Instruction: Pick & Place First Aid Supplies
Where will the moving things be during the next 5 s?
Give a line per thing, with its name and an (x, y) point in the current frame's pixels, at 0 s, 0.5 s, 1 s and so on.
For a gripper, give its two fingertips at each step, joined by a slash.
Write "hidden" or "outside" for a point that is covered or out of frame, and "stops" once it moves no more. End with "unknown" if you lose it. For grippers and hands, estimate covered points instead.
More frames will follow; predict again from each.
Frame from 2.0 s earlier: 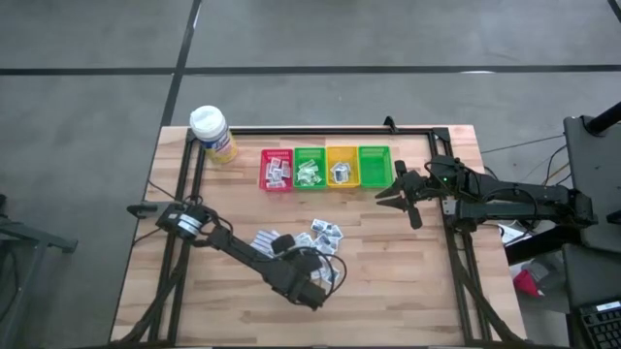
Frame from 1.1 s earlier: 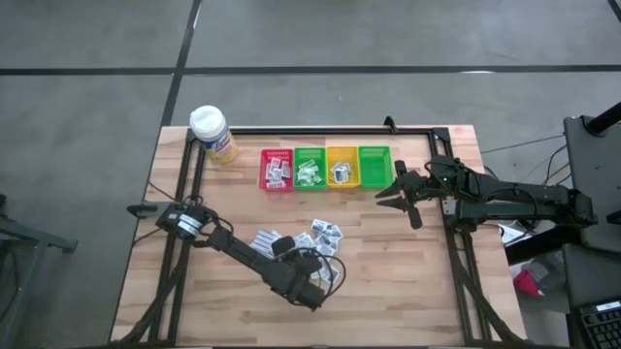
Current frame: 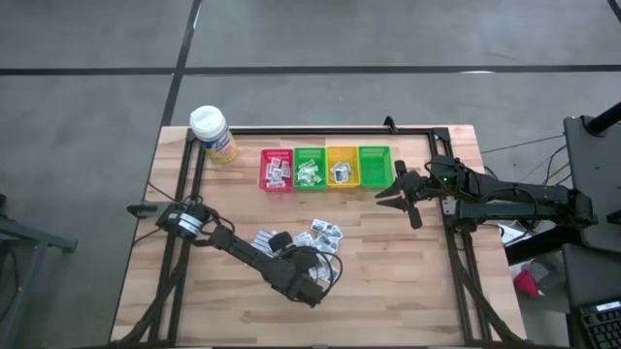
robot's left gripper: (299, 250)/(301, 255) (297, 248)/(298, 249) (292, 242)/(292, 242) (290, 241)/(290, 241) (282, 236)/(287, 242) (285, 234)/(291, 244) (306, 268)/(311, 278) (317, 267)/(320, 277) (326, 266)/(328, 277) (337, 267)/(341, 277) (330, 260)/(335, 269)

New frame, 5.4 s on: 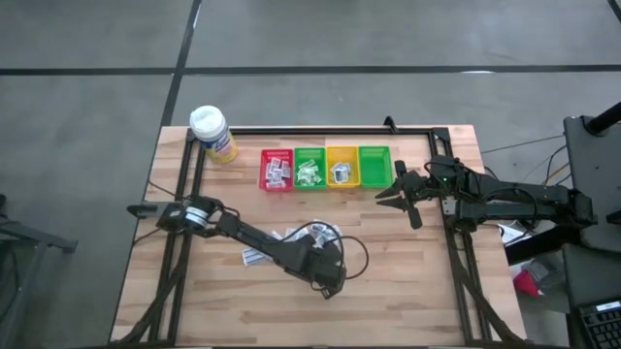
small white wipe packet: hidden hidden hidden hidden hidden (350, 227) (352, 188) (347, 177) (343, 172) (342, 175) (341, 176)
robot's left gripper: (325, 263)/(330, 272) (325, 265)/(330, 274) (324, 267)/(329, 274) (331, 271)/(331, 272) (340, 262)/(340, 262) (353, 225)/(353, 225) (350, 170)/(350, 170) (346, 146)/(346, 146) (344, 160)/(344, 160) (341, 166)/(341, 166) (340, 169)/(340, 169)
robot's right gripper: (376, 203)/(375, 199) (376, 203)/(375, 198) (376, 203)/(375, 198) (376, 203)/(375, 198) (376, 203)/(375, 198) (376, 203)/(375, 198) (376, 202)/(375, 197) (373, 185)/(374, 181) stops

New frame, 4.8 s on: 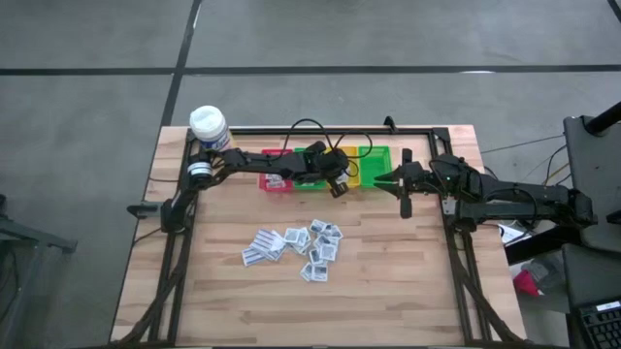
robot's left gripper: (339, 168)/(339, 168) (338, 170)/(339, 170) (339, 160)/(343, 167) (317, 207)/(320, 215) (292, 241)/(294, 250) (293, 237)/(295, 246) (291, 236)/(293, 244) (290, 237)/(292, 246) (290, 235)/(293, 242) stops

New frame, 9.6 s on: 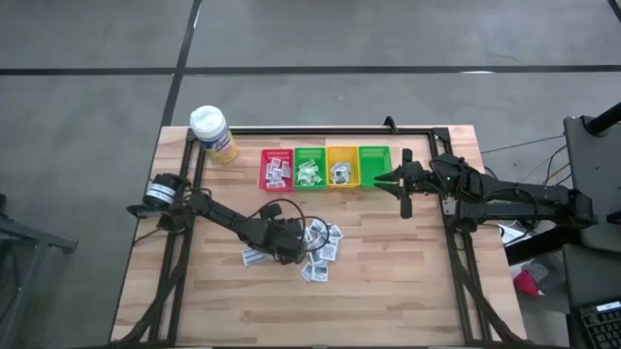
small white wipe packet: hidden hidden hidden hidden (353, 207) (345, 180) (342, 168) stops
robot's left gripper: (288, 227)/(290, 232) (288, 226)/(288, 226) (301, 210)/(301, 210) (335, 197)/(335, 197) (345, 205)/(345, 205) (339, 182)/(339, 182) (339, 154)/(339, 154) (341, 161)/(341, 161) (341, 166)/(341, 166) (340, 165)/(342, 170) (326, 171)/(331, 180)

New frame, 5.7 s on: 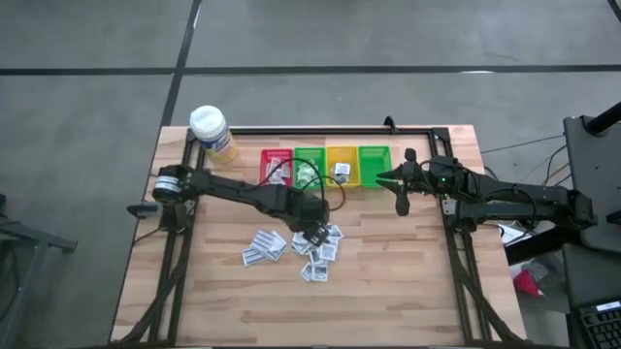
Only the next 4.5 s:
robot's left gripper: (304, 226)/(313, 232) (301, 229)/(311, 233) (304, 226)/(314, 230) (312, 221)/(323, 224) (298, 222)/(309, 227) (302, 228)/(312, 233) (297, 232)/(308, 236) stops

